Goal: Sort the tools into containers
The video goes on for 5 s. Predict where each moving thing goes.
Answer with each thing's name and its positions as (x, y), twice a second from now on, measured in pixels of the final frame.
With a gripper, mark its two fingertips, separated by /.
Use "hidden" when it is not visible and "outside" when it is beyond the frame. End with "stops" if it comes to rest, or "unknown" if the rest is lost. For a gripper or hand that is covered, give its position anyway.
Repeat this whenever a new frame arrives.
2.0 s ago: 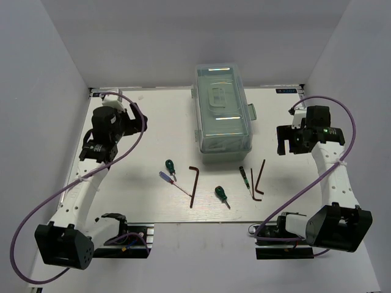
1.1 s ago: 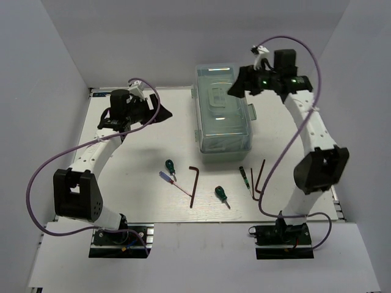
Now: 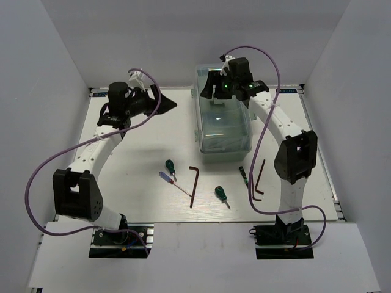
green toolbox with clear lid: (223, 113) (223, 113) (221, 114) (221, 114) (221, 114) (221, 114) (221, 114) (220, 114) (209, 108) (204, 109) (195, 114)
blue-handled screwdriver: (173, 183) (173, 183) (173, 183) (173, 183) (173, 183) (173, 183) (173, 183) (173, 183) (173, 183) (173, 183) (162, 197)
stubby green screwdriver: (170, 169) (170, 169) (170, 169) (170, 169) (170, 169) (170, 169) (170, 169) (170, 169) (170, 169) (170, 169) (172, 188)
robot's left gripper: (165, 105)/(176, 104) (186, 87)/(194, 85) (200, 84)/(208, 81) (208, 87)/(215, 82) (208, 90)/(215, 85) (214, 95)/(221, 93) (216, 99)/(220, 97) (214, 98)/(216, 96) (157, 100)/(159, 99) (135, 104)/(145, 95) (138, 122)/(140, 121)
robot's right gripper: (201, 95)/(213, 96) (203, 93)/(213, 95) (203, 92)/(212, 95) (203, 91)/(212, 95) (238, 100)/(250, 100) (255, 106)/(267, 111) (247, 110)/(253, 113) (248, 112)/(249, 113) (255, 111)/(256, 112) (261, 110)/(271, 115) (264, 164)/(269, 164)

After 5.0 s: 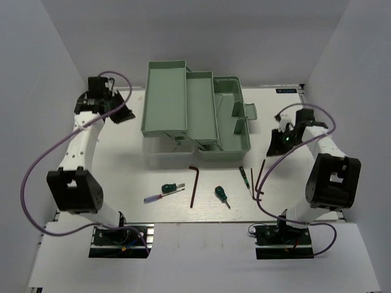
blue-handled screwdriver: (162, 196) (160, 205) stops
large hex key: (195, 185) (195, 185) (195, 185) (195, 185) (195, 185) (195, 185) (195, 185) (195, 185) (200, 183) (221, 169) (235, 134)
medium hex key: (260, 178) (260, 178) (261, 174) (265, 172) (266, 172) (269, 171) (266, 133) (235, 133) (228, 136) hidden (228, 136)
robot's left gripper: (134, 117)/(134, 117) (148, 152)/(155, 151) (150, 170)/(154, 170) (158, 170)/(163, 171) (179, 177)/(186, 180) (188, 176)/(197, 181) (190, 176)/(201, 181) (192, 179)/(200, 182) (199, 181)/(200, 182) (222, 169)/(224, 170) (243, 121)/(244, 121)
robot's right gripper: (267, 156)/(270, 156) (259, 175)/(268, 176) (267, 166)/(267, 166) (268, 136)/(271, 136) (260, 172)/(270, 173) (268, 168)/(268, 168) (270, 132)/(270, 132) (233, 123)/(240, 123) (241, 121)/(253, 120) (258, 163)/(261, 163) (256, 181)/(263, 179)

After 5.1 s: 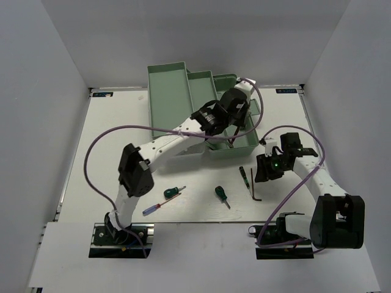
stubby green screwdriver: (222, 196) (222, 196) (222, 196) (222, 196) (222, 196) (222, 196) (222, 196) (223, 196) (236, 190) hidden (211, 107)
large hex key: (238, 127) (228, 120) (228, 132) stops
thin hex key: (254, 186) (254, 186) (254, 186) (260, 185) (260, 184) (252, 148) (237, 125) (233, 121) stops
robot's left gripper: (244, 114)/(245, 115) (229, 108)/(232, 108) (226, 104)/(238, 106) (192, 133)/(205, 136) (197, 172)/(208, 178) (205, 183)/(220, 188) (210, 191)/(226, 193) (214, 193)/(231, 193) (230, 185)/(239, 186) (220, 120)/(230, 120) (200, 99)/(214, 99)
robot's right gripper: (256, 180)/(262, 179) (252, 184)/(259, 183) (251, 174)/(257, 173) (256, 173)/(257, 173) (253, 175)/(253, 175) (247, 133)/(247, 133) (231, 109)/(242, 107) (242, 124)/(252, 123) (260, 148)/(260, 148) (256, 172)/(263, 168) (240, 187)/(241, 172)

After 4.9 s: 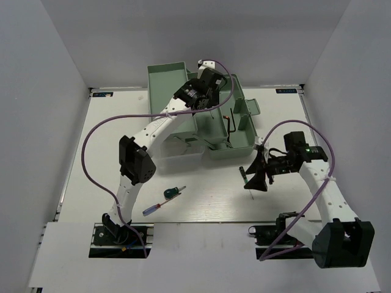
blue-handled screwdriver: (160, 205) (160, 205) (160, 205) (159, 205) (157, 202) (153, 194) (153, 191) (153, 191) (153, 191) (153, 188) (150, 159)
stubby green screwdriver: (173, 192) (173, 192) (173, 192) (173, 192) (169, 192) (177, 191) (206, 166) (209, 120) (203, 110) stops
robot's left gripper: (201, 99)/(213, 99) (188, 103)/(188, 103) (138, 163)/(150, 160) (131, 176)/(143, 172) (132, 182)/(144, 178) (145, 193)/(156, 191) (150, 198)/(162, 193) (147, 196)/(161, 186) (143, 197)/(154, 188) (150, 189)/(150, 189) (145, 151)/(147, 150)
robot's right gripper: (243, 186)/(245, 173) (213, 195)/(207, 180) (183, 196)/(178, 182) (176, 193)/(171, 181) (175, 197)/(171, 189) (180, 194)/(178, 190) (208, 174)/(208, 168) (213, 122)/(216, 117) (217, 118)/(225, 111) (241, 162)/(246, 158) (246, 188)/(260, 181)

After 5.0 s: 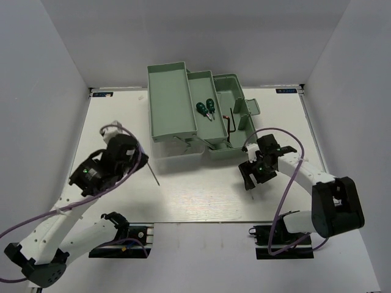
blue-handled screwdriver: (148, 164) (172, 109) (169, 103) (170, 100) (172, 98) stops
thin black-green screwdriver: (246, 181) (246, 181) (247, 181) (246, 181) (223, 131) (178, 119) (166, 123) (165, 124) stops
robot's left gripper: (145, 156)/(146, 156) (169, 94)/(170, 94) (157, 91)/(174, 86) (134, 105)/(156, 99) (135, 166)/(154, 157) (135, 177)/(152, 166) (136, 177)/(154, 166) (137, 179)/(154, 168) (135, 185)/(152, 173) (135, 188)/(152, 176) (136, 188)/(152, 176)
robot's right gripper: (247, 188)/(261, 181) (244, 180)/(256, 175) (242, 179)/(252, 175) (246, 180)/(246, 180) (219, 116)/(220, 115) (169, 101)/(173, 97) (188, 126)/(188, 126) (195, 179)/(188, 164) (180, 173)/(174, 160) (175, 167)/(171, 155) (175, 165)/(172, 153)

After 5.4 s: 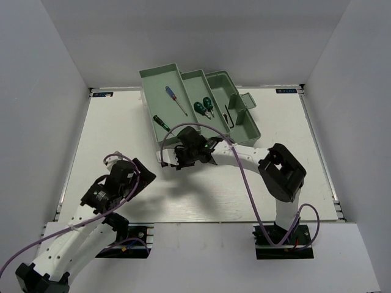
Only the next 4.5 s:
green toolbox with clear lid: (197, 115) (201, 113) (213, 112) (217, 112) (218, 112) (220, 112) (221, 112) (222, 112) (231, 110) (241, 107)
blue-handled screwdriver: (175, 100) (184, 93) (207, 92) (217, 93) (223, 92) (227, 93) (229, 94) (234, 93) (247, 95) (252, 98)
stubby green screwdriver: (202, 110) (209, 109) (224, 110) (230, 111) (235, 112) (240, 111) (243, 111) (247, 109) hidden hidden
stubby green screwdriver: (208, 106) (214, 106) (231, 108) (237, 109) (239, 110) (243, 110) (246, 109) (249, 109) hidden hidden
thin black-green screwdriver: (166, 128) (173, 118) (207, 113) (221, 113) (226, 113) (231, 115) (236, 116) (242, 116) (254, 117) (263, 117)
thin hex key: (230, 117) hidden (249, 126) (249, 127) hidden hidden hidden hidden hidden hidden
robot's left gripper: (139, 188)/(154, 175) (154, 196)/(160, 180) (159, 182)/(160, 172) (165, 159)/(166, 148) (169, 150)/(170, 140) (174, 142)/(175, 132) (175, 139)/(177, 130) (176, 128)/(178, 119) (186, 98)/(190, 90) (209, 93)/(213, 85)
robot's right gripper: (177, 163)/(177, 163) (172, 156)/(172, 156) (180, 155)/(180, 155) (183, 157)/(183, 157) (183, 157)/(183, 156) (188, 165)/(187, 154) (205, 167)/(205, 153) (229, 144)/(229, 144) (279, 143)/(279, 143) (288, 151)/(288, 151)

